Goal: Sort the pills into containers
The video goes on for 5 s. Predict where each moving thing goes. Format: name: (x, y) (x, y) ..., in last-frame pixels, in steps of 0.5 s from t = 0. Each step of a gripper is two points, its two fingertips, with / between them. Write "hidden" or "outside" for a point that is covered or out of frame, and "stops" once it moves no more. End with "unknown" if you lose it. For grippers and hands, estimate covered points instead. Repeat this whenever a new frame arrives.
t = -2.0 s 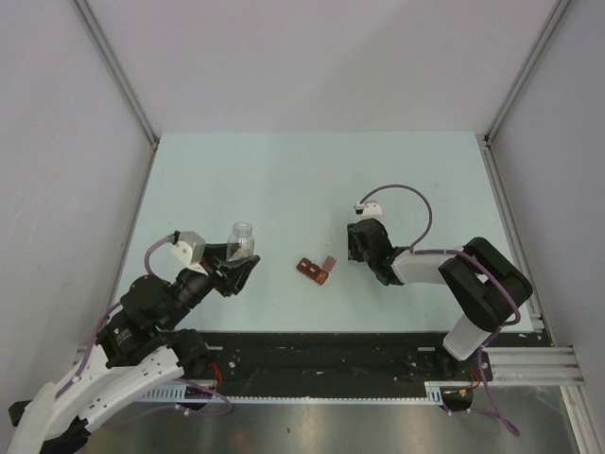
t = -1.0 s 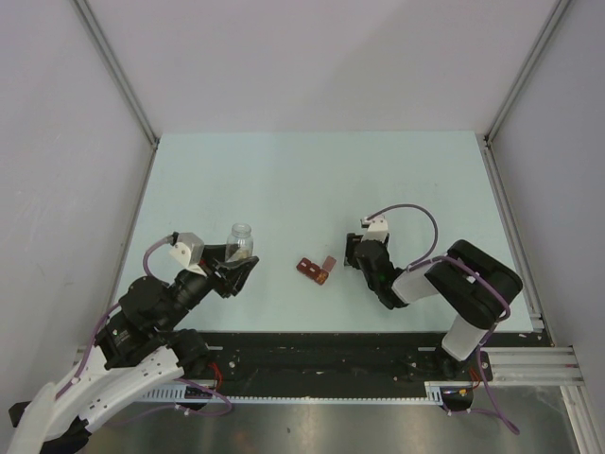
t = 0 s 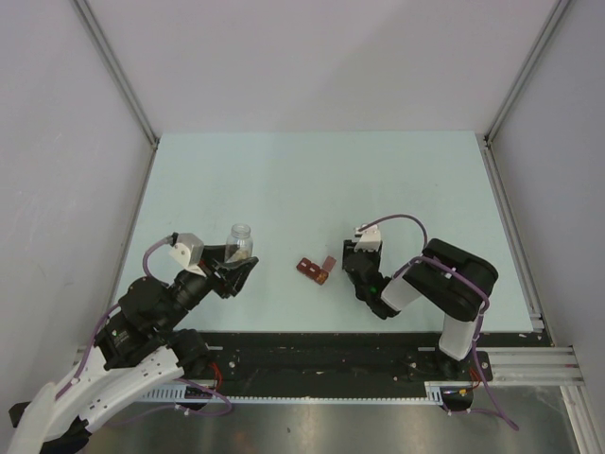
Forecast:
clear pill bottle: (239, 246) (239, 246) (242, 247) (267, 254) (288, 258) (308, 263) (314, 260) (314, 262) (313, 264) (311, 266) (312, 258)
bottle cap with orange label: hidden hidden hidden (359, 207) (346, 219) (332, 232) (324, 242) (322, 246) (321, 249) (321, 252) (320, 243)
robot's left gripper: (242, 245)/(257, 256) (242, 245)/(257, 256) (243, 247)/(257, 258) (273, 254)/(284, 269) (297, 250)/(304, 269) (317, 262)/(320, 282) (320, 261)/(324, 281) (320, 262)/(324, 282) (319, 263)/(323, 283) (319, 265)/(322, 285) (318, 257)/(324, 277)
robot's right gripper: (349, 248)/(365, 248) (351, 250)/(364, 250) (368, 237)/(382, 237) (355, 210)/(365, 207) (339, 223)/(344, 221) (333, 235)/(336, 231) (324, 246)/(327, 239) (322, 252)/(326, 243) (320, 256)/(324, 244) (317, 261)/(322, 247) (314, 253)/(321, 240)

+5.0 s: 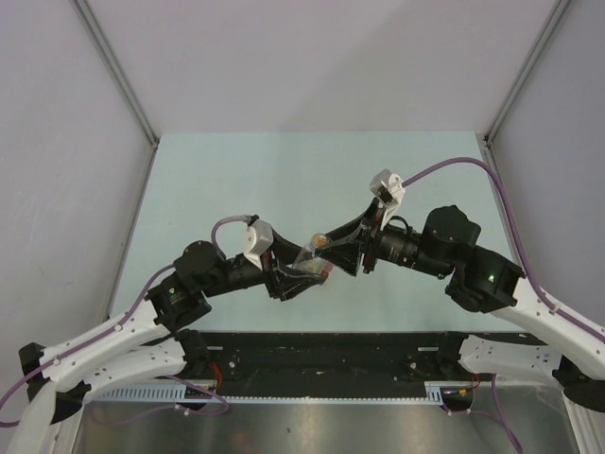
clear pill bottle: (312, 257) (312, 233) (307, 221) (307, 218) (307, 213) (310, 223) (316, 258) (318, 263) stops
bottle cap with orange label: (320, 242) (320, 216) (314, 202) (314, 199) (313, 196) (316, 206) (323, 243) (326, 250) stops
robot's left gripper: (318, 255)/(324, 274) (315, 229)/(327, 246) (308, 213)/(323, 227) (308, 213)/(323, 227) (310, 207)/(325, 221) (317, 218)/(328, 236) (329, 255)/(330, 278) (331, 260)/(332, 284) stops
robot's right gripper: (314, 250)/(322, 238) (315, 222)/(327, 214) (307, 203)/(321, 198) (307, 203)/(321, 198) (302, 212)/(323, 202) (328, 231)/(344, 212) (331, 254)/(340, 225) (321, 257)/(326, 227) (317, 257)/(320, 236) (316, 259)/(319, 237) (316, 262)/(318, 240)

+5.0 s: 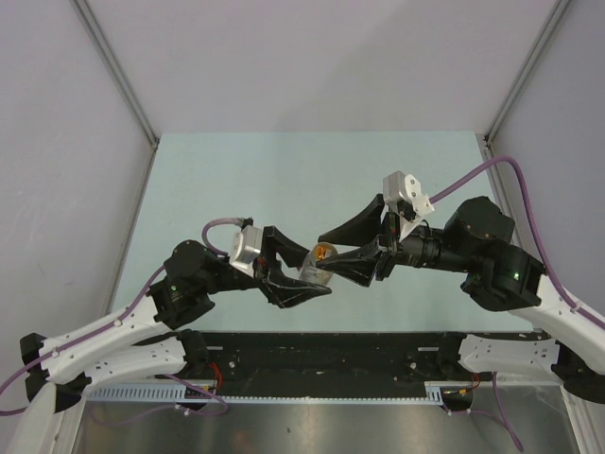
clear pill bottle: (318, 266) (318, 268) (318, 269) (318, 267) (319, 266) (318, 264) (317, 263) (317, 262) (316, 259) (316, 246) (317, 222)
bottle cap with orange label: (324, 253) (324, 255) (324, 256) (325, 255) (326, 253) (326, 251) (324, 250) (323, 248) (322, 245) (321, 230) (323, 205)
robot's left gripper: (330, 262)/(331, 286) (331, 263)/(331, 288) (331, 264)/(331, 289) (331, 264)/(331, 288) (331, 262)/(332, 286) (330, 261)/(331, 285) (329, 259)/(330, 283) (329, 259)/(330, 283) (329, 259)/(330, 283) (325, 241)/(331, 263) (322, 216)/(334, 234)
robot's right gripper: (316, 262)/(318, 240) (316, 266)/(318, 243) (316, 273)/(317, 243) (315, 273)/(317, 242) (314, 271)/(319, 240) (315, 270)/(320, 240) (315, 265)/(320, 241) (313, 265)/(318, 241) (312, 263)/(316, 242) (310, 241)/(318, 224) (312, 212)/(325, 201)

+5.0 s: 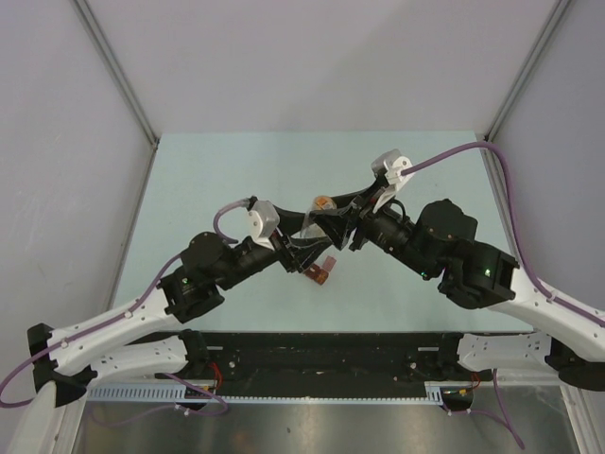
clear pill bottle: (317, 221) (316, 217) (305, 215) (303, 235) (315, 270) (317, 275) (316, 276) (316, 276) (314, 268) (310, 242) (309, 222)
bottle cap with orange label: (323, 204) (320, 201) (309, 199) (306, 220) (323, 259) (324, 266) (324, 265) (324, 265) (321, 255) (315, 226) (314, 206)
robot's left gripper: (322, 216)/(334, 234) (319, 212)/(332, 230) (312, 208)/(326, 225) (315, 234)/(321, 257) (328, 267)/(327, 293) (330, 271)/(328, 297) (330, 271)/(328, 297) (330, 271)/(328, 297) (329, 267)/(328, 293) (320, 236)/(327, 259) (317, 217)/(328, 236)
robot's right gripper: (312, 212)/(325, 201) (309, 216)/(326, 200) (321, 234)/(335, 212) (334, 248)/(349, 213) (333, 285)/(335, 239) (315, 287)/(315, 244) (314, 284)/(314, 249) (312, 280)/(312, 251) (310, 272)/(312, 249) (301, 230)/(310, 213) (299, 218)/(320, 192)

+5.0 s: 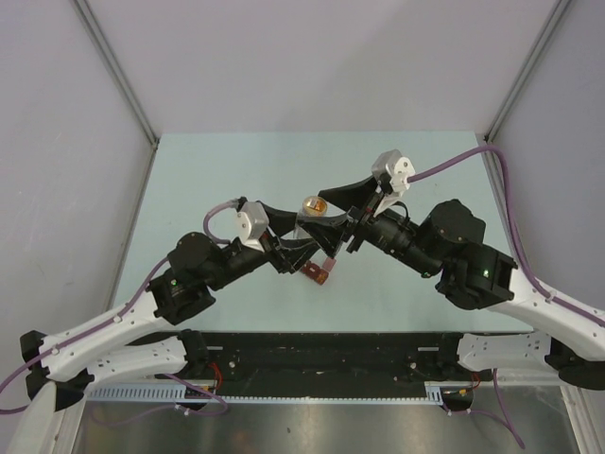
clear pill bottle: (309, 221) (309, 239) (312, 251) (315, 261) (318, 270) (314, 242) (311, 223) (308, 240) (320, 280) (320, 288) (317, 285)
bottle cap with orange label: (314, 205) (313, 225) (316, 237) (320, 248) (324, 258) (316, 230) (311, 210) (305, 226) (320, 268) (321, 277) (321, 273)
robot's left gripper: (317, 217)/(328, 237) (317, 231)/(325, 253) (332, 264)/(332, 290) (332, 268)/(330, 295) (332, 265)/(330, 291) (328, 228)/(336, 248) (322, 221)/(333, 240) (323, 238)/(329, 260) (337, 280)/(332, 306) (339, 288)/(331, 314) (337, 285)/(331, 310)
robot's right gripper: (299, 217)/(319, 192) (322, 236)/(338, 198) (323, 275)/(326, 233) (315, 277)/(318, 241) (314, 269)/(315, 247) (300, 220)/(310, 205) (303, 215)/(319, 196) (327, 229)/(343, 196) (332, 289)/(331, 243) (314, 291)/(313, 255) (314, 288)/(312, 265)

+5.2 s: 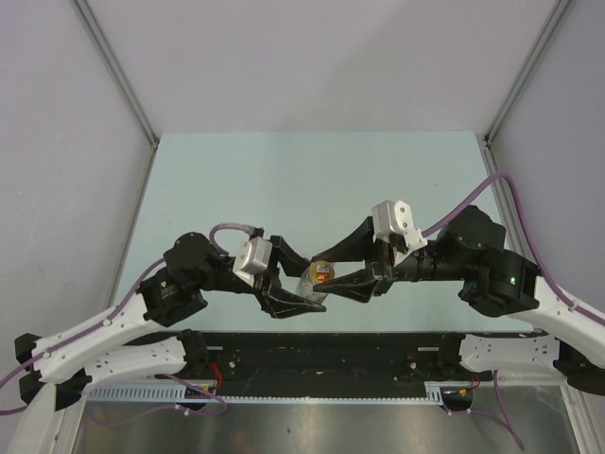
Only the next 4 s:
clear pill bottle: (315, 283) (304, 262) (302, 250) (306, 247) (311, 247) hidden hidden hidden hidden
bottle cap with orange label: (321, 271) (318, 251) (312, 236) (315, 233) (321, 234) hidden hidden hidden hidden
robot's left gripper: (329, 278)/(326, 304) (317, 256)/(320, 280) (313, 244)/(320, 267) (313, 241)/(320, 264) (321, 243)/(328, 266) (301, 242)/(318, 277) (272, 256)/(295, 276) (270, 257)/(294, 275) (268, 259)/(293, 276)
robot's right gripper: (313, 283)/(312, 260) (305, 258)/(309, 239) (300, 237)/(308, 222) (298, 247)/(313, 222) (306, 250)/(314, 237) (335, 215)/(351, 207) (389, 230)/(405, 231) (392, 232)/(408, 235) (379, 236)/(402, 240)

